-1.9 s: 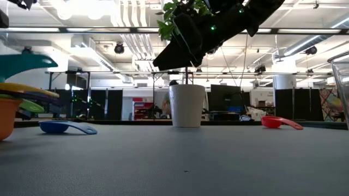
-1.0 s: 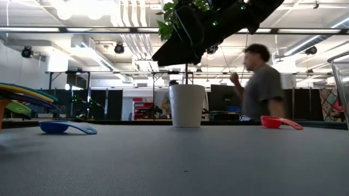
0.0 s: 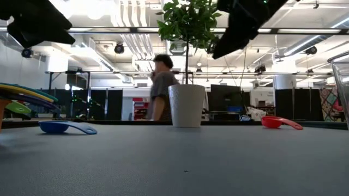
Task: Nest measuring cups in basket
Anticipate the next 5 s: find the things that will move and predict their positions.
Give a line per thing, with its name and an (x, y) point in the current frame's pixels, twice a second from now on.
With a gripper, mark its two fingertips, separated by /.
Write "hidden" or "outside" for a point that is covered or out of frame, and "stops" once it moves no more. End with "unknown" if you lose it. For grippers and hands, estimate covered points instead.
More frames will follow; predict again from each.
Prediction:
red measuring cup: (278, 122) (278, 122) (278, 122) (278, 122) (278, 122) (272, 117) (239, 87) (193, 60) (146, 45) (124, 46) (123, 43)
robot's left gripper: (73, 41)/(70, 28) (79, 21)/(76, 5) (94, 20)/(93, 9) (91, 46)/(93, 40) (90, 49)/(92, 41) (94, 39)/(95, 30) (93, 40)/(94, 31) (99, 34)/(100, 27) (104, 28)/(101, 17) (103, 29)/(95, 16) (110, 35)/(102, 25)
robot's right gripper: (213, 54)/(213, 59) (244, 86)/(247, 84) (255, 100)/(259, 97) (254, 106)/(259, 103) (268, 126)/(273, 121) (268, 122)/(268, 122) (232, 94)/(232, 94) (186, 34)/(186, 34) (132, 30)/(132, 30) (112, 25)/(112, 25) (115, 23)/(115, 24)

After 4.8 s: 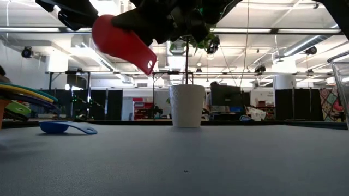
red measuring cup: (122, 42) (126, 44) (125, 49) (101, 73) (82, 95) (84, 105) (86, 116) (87, 124) (87, 127) stops
robot's left gripper: (107, 28)/(98, 16) (114, 29)/(104, 16) (105, 21)/(104, 20) (99, 22)/(99, 22) (84, 35)/(84, 35) (64, 36)/(64, 36) (44, 37)/(44, 37) (50, 34)/(50, 34) (100, 47)/(100, 47) (102, 96)/(97, 86) (91, 112)/(88, 105)
robot's right gripper: (113, 23)/(113, 23) (116, 24)/(116, 24) (118, 24)/(118, 24) (117, 24)/(116, 27) (133, 6)/(128, 19) (143, 7)/(137, 22) (155, 20)/(149, 35) (161, 31)/(155, 45) (195, 16)/(188, 28) (202, 22)/(195, 32) (201, 22)/(195, 32)

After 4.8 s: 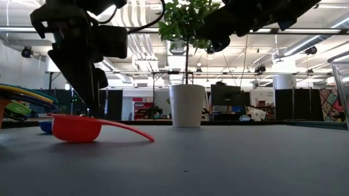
red measuring cup: (87, 128) (87, 128) (87, 128) (89, 123) (95, 97) (70, 77) (38, 59) (26, 71) (25, 78) (26, 87) (26, 89)
robot's left gripper: (94, 111)/(89, 103) (92, 112)/(89, 106) (93, 114)/(91, 109) (90, 136)/(87, 132) (92, 120)/(92, 120) (60, 56)/(60, 56) outside outside outside outside (42, 90)/(42, 86)

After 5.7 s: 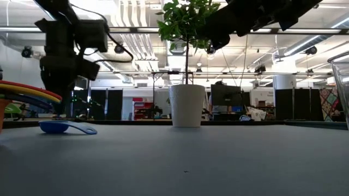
blue measuring cup: (64, 127) (60, 114) (56, 98) (43, 83) (31, 67) (23, 63) (20, 73) hidden hidden hidden hidden
green measuring cup: (11, 108) (11, 108) (11, 108) (11, 108) (11, 108) (9, 107) (5, 106) stops
robot's left gripper: (59, 114)/(59, 112) (52, 130)/(50, 130) (41, 97)/(41, 97) outside outside outside outside outside outside outside outside
robot's right gripper: (203, 22)/(196, 31) (204, 23)/(196, 32) (205, 25)/(197, 33) (204, 23)/(196, 32) (204, 23)/(196, 32) (204, 23)/(197, 33) (204, 23)/(197, 33) (199, 11)/(192, 21) (179, 5)/(173, 17) (136, 32)/(134, 35) (118, 64)/(118, 64)

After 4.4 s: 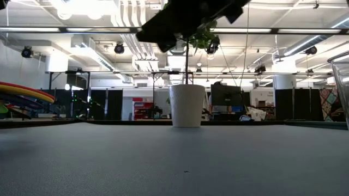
red measuring cup: (24, 89) (24, 89) (26, 87) (27, 85) (31, 82) (30, 73) (26, 68) (26, 70) (24, 71) (22, 72) (25, 75)
blue measuring cup: hidden hidden hidden hidden hidden (16, 58) (16, 57) (18, 62) (18, 65) (19, 67) (23, 71)
teal measuring cup: (21, 98) (21, 98) (26, 94) (32, 91) (37, 88) (35, 80) (29, 73) (28, 74) (25, 75) (23, 75) (26, 78)
yellow measuring cup: (24, 92) (24, 92) (21, 90) (19, 88) (21, 86) (38, 83) (45, 80) (41, 80) (35, 82) (29, 82) (29, 84)
dark purple measuring cup: (21, 101) (21, 101) (26, 100) (31, 98) (35, 96) (40, 90) (39, 85) (37, 86) (31, 87) stops
green measuring cup: (3, 108) (3, 108) (16, 106) (28, 105) (38, 102) (37, 97) (35, 94) (29, 94) (27, 94) (28, 93) (30, 93)
orange measuring cup: hidden hidden hidden hidden (16, 119) (22, 116) (26, 111) (25, 116) (26, 120) stops
robot's left gripper: outside outside outside outside outside outside outside outside outside (13, 116)/(13, 116) (49, 109)/(49, 109)
robot's right gripper: (143, 29)/(138, 36) (119, 58)/(119, 58) (90, 67)/(90, 67) (37, 35)/(37, 35) outside (14, 94)/(14, 94) (72, 115)/(72, 115) (100, 123)/(101, 123) (96, 109)/(96, 109) (81, 101)/(81, 101) (77, 98)/(77, 98)

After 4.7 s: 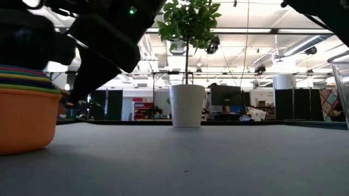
red measuring cup: (22, 72) (27, 77) (32, 82) (32, 82) (32, 82) (39, 83) (41, 83) (41, 83) (35, 81) stops
blue measuring cup: (20, 69) (25, 73) (29, 77) (29, 77) (29, 77) (36, 78) (38, 78) (38, 78) (33, 77) stops
teal measuring cup: (23, 75) (28, 80) (32, 85) (32, 85) (32, 85) (39, 86) (41, 86) (41, 86) (37, 85) stops
yellow measuring cup: (27, 82) (30, 86) (32, 89) (32, 89) (32, 89) (40, 90) (42, 90) (42, 90) (39, 89) stops
dark purple measuring cup: (27, 86) (30, 89) (33, 92) (33, 92) (33, 92) (40, 93) (42, 93) (42, 93) (39, 92) stops
green measuring cup: (28, 92) (31, 94) (33, 96) (33, 96) (33, 96) (40, 97) (41, 97) (41, 97) (39, 96) stops
robot's left gripper: (33, 114)/(33, 114) (41, 106)/(41, 106) (60, 51)/(60, 51) (32, 93)/(32, 93) (49, 119)/(49, 119) (68, 103)/(68, 103) (69, 81)/(69, 81) (75, 69)/(75, 69) (76, 70)/(76, 70) (76, 69)/(76, 68) (67, 76)/(67, 76)
robot's right gripper: (76, 98)/(76, 98) (90, 100)/(90, 100) (101, 73)/(100, 74) (100, 76)/(92, 75) (99, 76)/(90, 73) (98, 75)/(89, 73) (76, 63)/(71, 64) (66, 72)/(62, 72) (65, 88)/(62, 85) (67, 94)/(61, 90) (74, 96)/(68, 86)

